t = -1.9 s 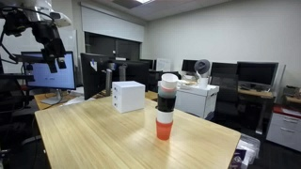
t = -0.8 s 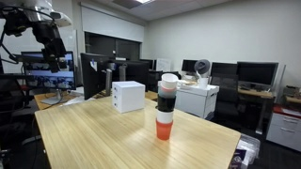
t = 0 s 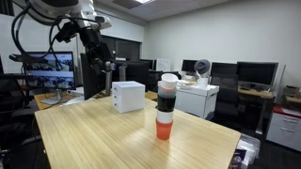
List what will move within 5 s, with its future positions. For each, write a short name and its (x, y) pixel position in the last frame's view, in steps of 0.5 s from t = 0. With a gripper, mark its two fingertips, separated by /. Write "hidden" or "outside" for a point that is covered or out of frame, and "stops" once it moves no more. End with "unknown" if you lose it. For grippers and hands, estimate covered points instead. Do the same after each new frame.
gripper: (109, 72)/(99, 74) (137, 66)/(126, 66) (156, 61)/(144, 59) (169, 66)/(157, 61) (173, 73)/(161, 67) (168, 76)/(157, 70) (167, 79)/(156, 71) (166, 80)/(159, 75) (163, 79)/(163, 79) stops

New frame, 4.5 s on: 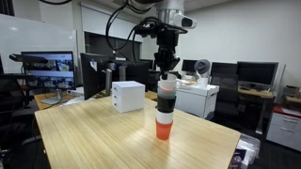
white mug: (168, 84) (169, 78) (169, 73) (169, 67) (162, 64) (138, 81) (121, 94) (104, 107) (90, 117) (85, 118) (85, 123)
gripper: (164, 80)/(163, 80) (163, 79)/(162, 79) (163, 70)/(162, 70) (163, 64)/(162, 64) (156, 62)/(155, 63) (133, 78)/(132, 78) (114, 97)/(114, 97) (96, 108)/(95, 108) (83, 115)/(82, 114) (82, 114)/(81, 114) (81, 118)/(80, 118)

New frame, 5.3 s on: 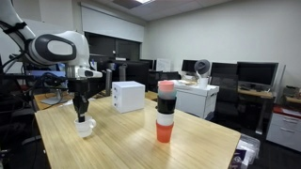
gripper: (82, 122)/(82, 122) (83, 124)/(82, 124) (95, 114)/(91, 111) (115, 87)/(108, 86) (129, 77)/(120, 77) (142, 75)/(132, 75) (156, 77)/(145, 77) (164, 77)/(153, 78) (168, 80)/(156, 80) (165, 85)/(154, 84) (162, 89)/(156, 88)

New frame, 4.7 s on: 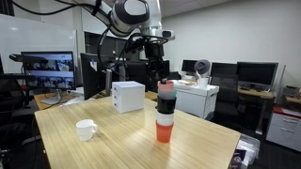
pink cup: (166, 89) (164, 87) (162, 85) (160, 83) (160, 84) (162, 84) (155, 86) (151, 87) (153, 86) (154, 82) (153, 69)
teal cup: (167, 99) (165, 97) (163, 96) (162, 94) (163, 95) (164, 95) (157, 97) (152, 98) (154, 98) (155, 93) (154, 81)
black cup: (166, 106) (165, 106) (163, 105) (162, 105) (163, 106) (164, 107) (157, 106) (152, 106) stops
white cup: (165, 120) (164, 120) (163, 119) (162, 119) (163, 120) (163, 120) (157, 119) (153, 119) stops
red cup: (164, 131) (163, 132) (163, 132) (162, 132) (163, 132) (163, 132) (158, 131) (153, 131) stops
gripper: (164, 87)/(155, 86) (160, 89)/(157, 89) (158, 88)/(157, 88) (157, 84)/(156, 84) (156, 85)/(155, 85) (159, 86)/(158, 86) (152, 88)/(151, 88) (148, 87)/(147, 87) (150, 87)/(149, 87) (150, 83)/(149, 83) (149, 70)/(148, 70)

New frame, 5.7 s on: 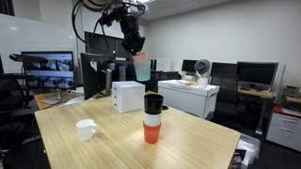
pink cup: (140, 61) (124, 82) (119, 99) (114, 116) (116, 116) (118, 116) (121, 112) (117, 101) (107, 98) (96, 107) (91, 112)
teal cup: (142, 70) (125, 91) (120, 109) (115, 126) (117, 127) (118, 126) (121, 125) stops
gripper: (137, 62)/(136, 62) (120, 81)/(119, 81) (114, 105)/(113, 105) (113, 116)/(109, 116) (115, 115)/(112, 115) (118, 111)/(115, 111) (117, 108)/(117, 108) (116, 94)/(115, 94) (103, 93)/(102, 93) (91, 103)/(91, 103) (87, 108)/(87, 108)

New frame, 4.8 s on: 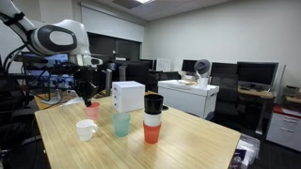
pink cup: (93, 111) (89, 114) (85, 117) (80, 119) (80, 119) (80, 119) (80, 119) (80, 119) (83, 117) (90, 115) (91, 115)
gripper: (89, 106)/(89, 106) (85, 109)/(84, 109) (86, 110)/(82, 109) (97, 98)/(87, 98) (93, 104)/(78, 104) (91, 106)/(74, 106) (86, 111)/(68, 111) (82, 119)/(68, 118) (79, 121)/(74, 121) (84, 117)/(84, 117) (88, 115)/(87, 115)

